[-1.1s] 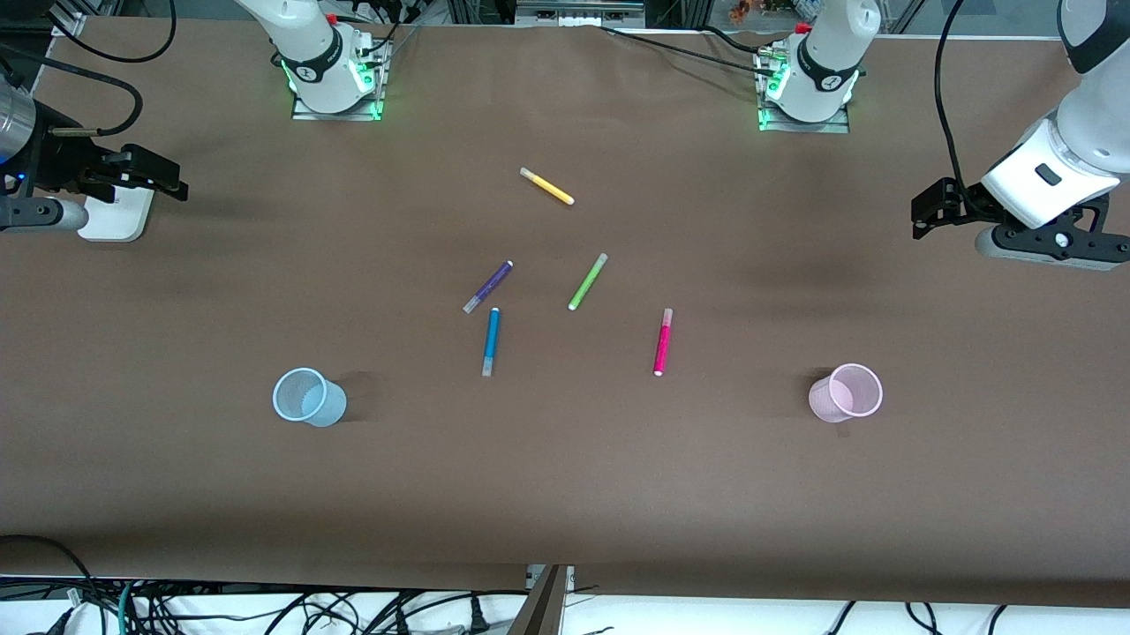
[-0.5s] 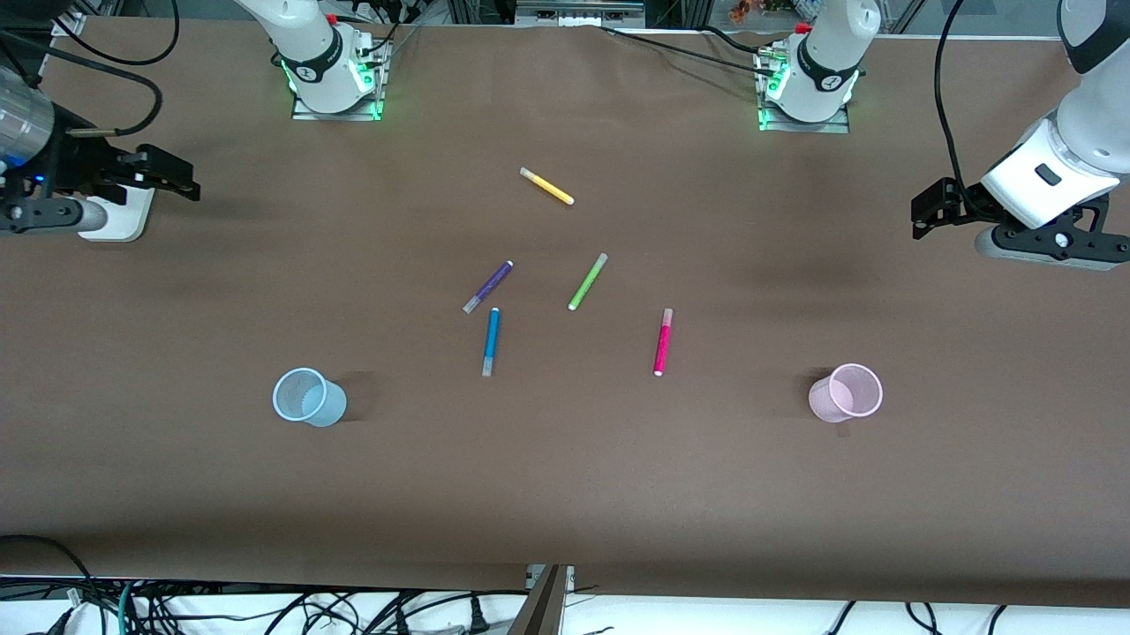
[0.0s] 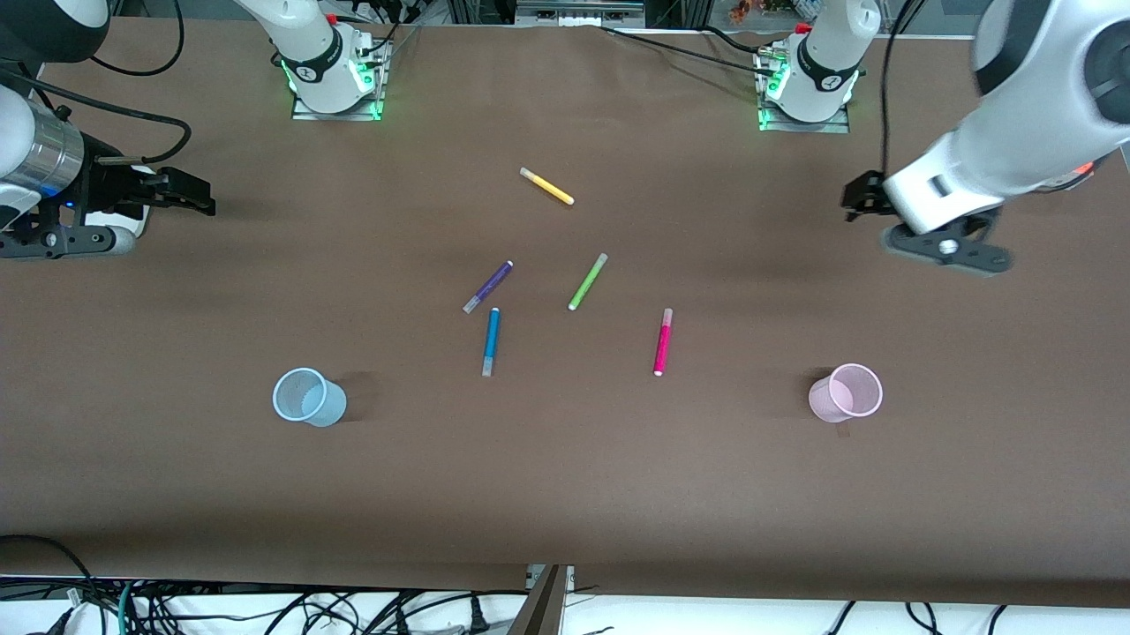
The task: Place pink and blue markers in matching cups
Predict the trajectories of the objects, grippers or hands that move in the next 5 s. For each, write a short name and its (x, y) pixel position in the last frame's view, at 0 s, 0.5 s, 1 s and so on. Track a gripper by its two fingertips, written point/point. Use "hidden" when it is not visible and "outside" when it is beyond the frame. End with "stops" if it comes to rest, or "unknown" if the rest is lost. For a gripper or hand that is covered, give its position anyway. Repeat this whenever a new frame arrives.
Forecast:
pink marker: (664, 342) (664, 342) (664, 342) (664, 342) (664, 342) (664, 342) (711, 336) (803, 346) (878, 373) (900, 380) (863, 389)
blue marker: (491, 342) (491, 342) (491, 342) (491, 342) (491, 342) (491, 342) (491, 342) (491, 342) (486, 341) (436, 348) (370, 355)
robot's left gripper: (852, 216)/(918, 232) (770, 264)/(824, 284) (680, 293)/(730, 305) (646, 313)/(691, 325) (658, 318)/(677, 324) (663, 319)/(673, 322) (706, 309)/(715, 311) (809, 307)/(819, 311) (913, 350)/(920, 357) (931, 368)/(934, 377) (919, 364)/(931, 401)
robot's right gripper: (143, 212)/(209, 209) (155, 216)/(222, 211) (247, 259)/(308, 258) (328, 304)/(383, 308) (406, 331)/(454, 341) (442, 335)/(487, 345) (455, 344)/(500, 350) (467, 344)/(504, 348) (481, 348)/(490, 348) (438, 353)/(447, 354) (363, 365)/(372, 367)

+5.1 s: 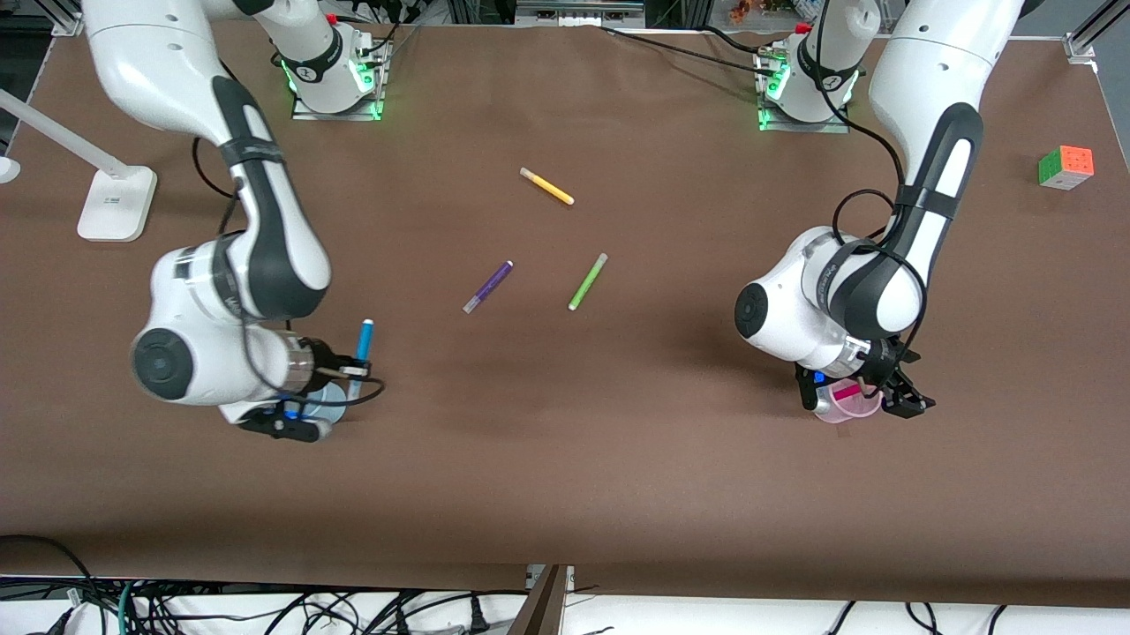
blue marker: (360, 356) (321, 360) (315, 360) (307, 364) (298, 366) (305, 376) (309, 387) stops
robot's left gripper: (916, 361)/(931, 403) (888, 325)/(928, 368) (843, 316)/(900, 330) (913, 342)/(986, 347) (972, 322)/(1051, 323) (934, 263)/(1008, 265) (937, 244)/(1010, 245) stops
robot's right gripper: (354, 366)/(362, 368) (318, 367)/(325, 371) (312, 366)/(318, 370) (308, 366)/(313, 371) (295, 370)/(299, 375) (298, 370)/(302, 376) (289, 363)/(305, 386) (255, 350)/(275, 369) (143, 246)/(179, 259) (99, 222)/(153, 231) (112, 217)/(167, 225)

